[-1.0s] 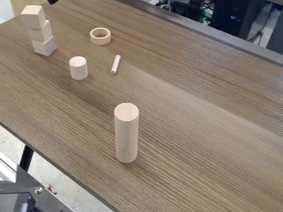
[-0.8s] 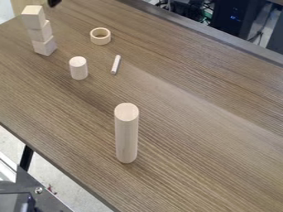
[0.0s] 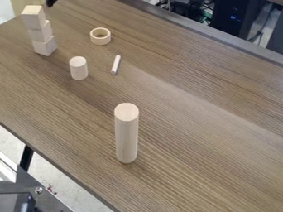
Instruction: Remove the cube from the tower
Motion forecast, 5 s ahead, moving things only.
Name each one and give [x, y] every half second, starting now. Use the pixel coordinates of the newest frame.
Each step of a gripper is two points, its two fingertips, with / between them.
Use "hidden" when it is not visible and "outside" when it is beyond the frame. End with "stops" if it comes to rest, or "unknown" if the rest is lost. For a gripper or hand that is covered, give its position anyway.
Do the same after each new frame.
wooden cube: [34, 17] [34, 17] [34, 17] [34, 17] [34, 17] [33, 17] [18, 10] hidden hidden hidden [0, 50]
black robot gripper: [18, 0]/[49, 6] [18, 4]/[51, 11] [20, 7]/[53, 14] [19, 10]/[49, 16] [21, 12]/[44, 16] [20, 13]/[39, 17] [18, 13]/[37, 17] outside outside outside [0, 43]/[2, 46]

